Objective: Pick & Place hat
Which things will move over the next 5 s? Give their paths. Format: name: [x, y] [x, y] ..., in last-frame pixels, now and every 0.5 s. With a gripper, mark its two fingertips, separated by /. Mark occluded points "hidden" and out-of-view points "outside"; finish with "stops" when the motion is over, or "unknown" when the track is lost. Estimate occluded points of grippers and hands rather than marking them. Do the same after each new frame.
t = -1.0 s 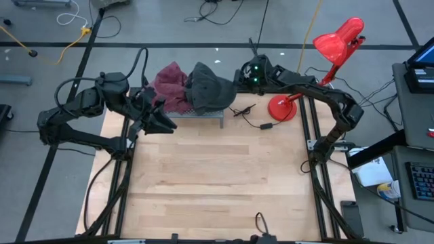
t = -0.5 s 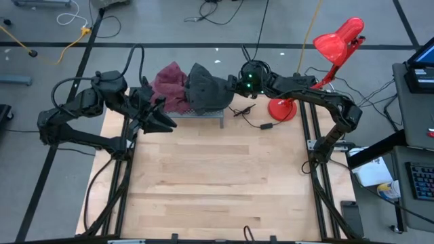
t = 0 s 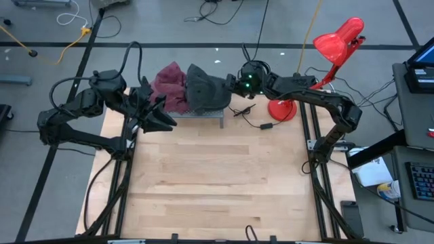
robot's left gripper: [176, 125]/[172, 130] [179, 113]/[176, 119] [179, 118]/[176, 124] [177, 124]/[175, 130] [170, 130]/[169, 136] [167, 131]/[166, 137] [163, 127]/[162, 132] stops
robot's right gripper: [222, 85]/[229, 89] [236, 82]/[243, 80] [237, 136]/[236, 125] [255, 149]/[253, 137] [260, 148]/[259, 137] [264, 143]/[264, 132] [268, 142]/[269, 131] [270, 139]/[272, 130] [272, 135]/[274, 125] stops

